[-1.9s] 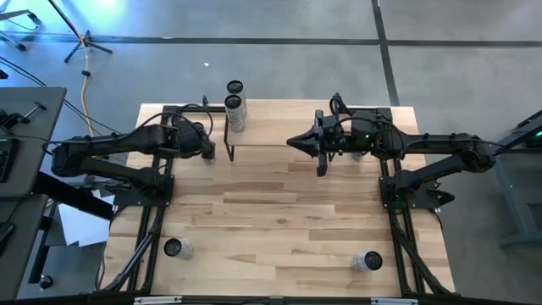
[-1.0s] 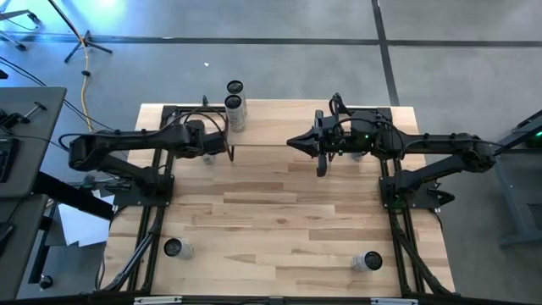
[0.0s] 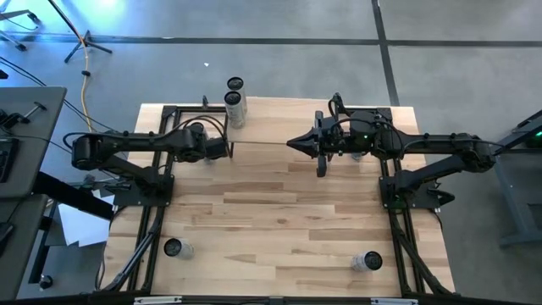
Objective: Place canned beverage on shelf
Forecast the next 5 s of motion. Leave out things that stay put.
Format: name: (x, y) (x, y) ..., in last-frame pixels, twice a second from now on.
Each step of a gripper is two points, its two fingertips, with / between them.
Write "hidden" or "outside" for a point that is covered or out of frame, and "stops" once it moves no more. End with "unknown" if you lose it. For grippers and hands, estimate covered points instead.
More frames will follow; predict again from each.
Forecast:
silver beverage can: (206, 151) (206, 151) hidden hidden hidden hidden hidden hidden (266, 123) stops
robot's left gripper: (192, 149)/(212, 145) (196, 151)/(210, 148) (199, 151)/(209, 150) (209, 156)/(217, 160) (243, 125)/(251, 133) (255, 110)/(264, 116) (259, 112)/(268, 118) (259, 113)/(269, 119) (260, 115)/(270, 121) (259, 115)/(272, 123) (260, 110)/(274, 120)

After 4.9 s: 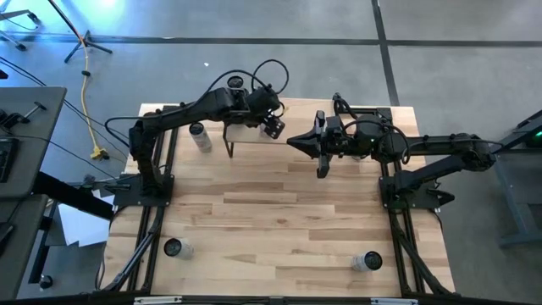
robot's left gripper: (260, 113)/(274, 122) (253, 111)/(266, 123) (231, 110)/(245, 126) (209, 115)/(221, 131) (209, 118)/(221, 134) stops
robot's right gripper: (288, 141)/(288, 141) (288, 140)/(288, 140) (288, 144)/(288, 138) (272, 157)/(276, 141) (267, 142)/(285, 128) (261, 130)/(281, 121) (261, 122)/(282, 114) (260, 121)/(280, 113) (263, 117)/(280, 111) (260, 121)/(271, 114) (265, 124)/(275, 114)

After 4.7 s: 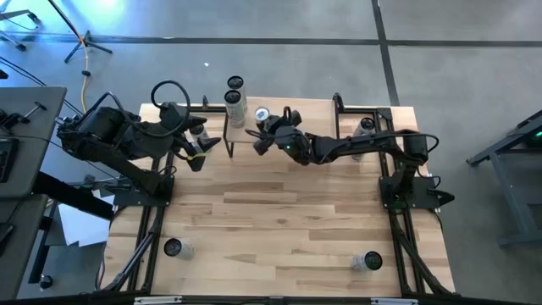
silver beverage can: (263, 123) (270, 124) (276, 125) (281, 126) stops
robot's left gripper: (207, 120)/(219, 136) (207, 120)/(219, 136) (209, 119)/(222, 135) (214, 121)/(226, 136) (216, 122)/(228, 137) (216, 122)/(228, 137) (216, 122)/(228, 137) (215, 122)/(227, 137) (215, 121)/(227, 138) (216, 125)/(225, 145) (214, 142)/(222, 159)
robot's right gripper: (259, 124)/(268, 116) (276, 125)/(284, 116) (280, 128)/(283, 116) (278, 130)/(280, 118) (279, 124)/(283, 112) (278, 125)/(282, 114) (277, 128)/(283, 111) (285, 134)/(291, 114) (298, 136)/(306, 125) (294, 142)/(303, 129) (294, 146)/(306, 131)

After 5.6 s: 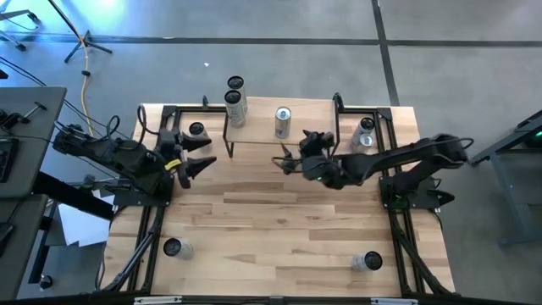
robot's left gripper: (212, 141)/(216, 156) (210, 139)/(215, 153) (210, 139)/(215, 153) (211, 140)/(216, 155) (208, 138)/(213, 153) (204, 134)/(209, 149) stops
robot's right gripper: (282, 142)/(302, 130) (265, 135)/(288, 126) (266, 145)/(287, 136) (273, 141)/(295, 137) (270, 139)/(292, 134) (267, 147)/(287, 138) (267, 133)/(287, 125) (271, 126)/(292, 119) (273, 121)/(293, 115) (279, 117)/(290, 115) (271, 125)/(280, 119)

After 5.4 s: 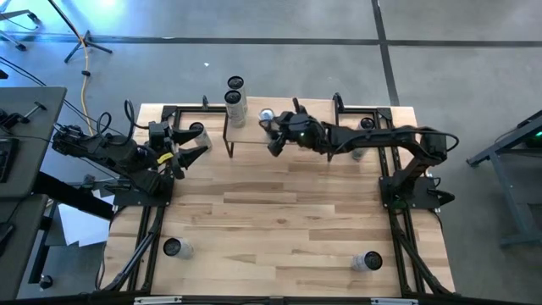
silver beverage can: (268, 124) (273, 124) (278, 125) stops
robot's right gripper: (266, 128)/(273, 120) (278, 127)/(282, 118) (279, 129)/(282, 119) (278, 129)/(284, 114) (290, 137)/(295, 122) (295, 160)/(304, 146) (274, 153)/(289, 142) (259, 160)/(273, 148) (257, 162)/(271, 151) (258, 158)/(273, 147) (254, 166)/(270, 151)

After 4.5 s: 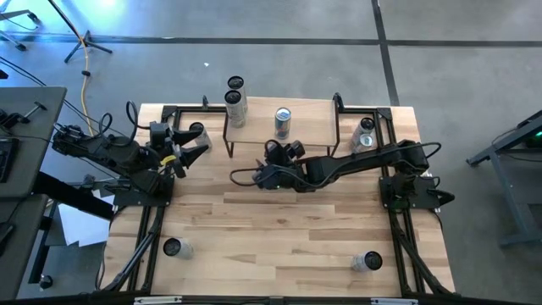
robot's right gripper: (258, 158)/(273, 147) (254, 166)/(270, 151) (251, 178)/(264, 162) (276, 161)/(294, 149) (271, 149)/(290, 138) (267, 137)/(289, 129) (272, 126)/(294, 120) (271, 122)/(292, 116) (275, 119)/(291, 115) (277, 119)/(289, 115) (277, 119)/(286, 113)

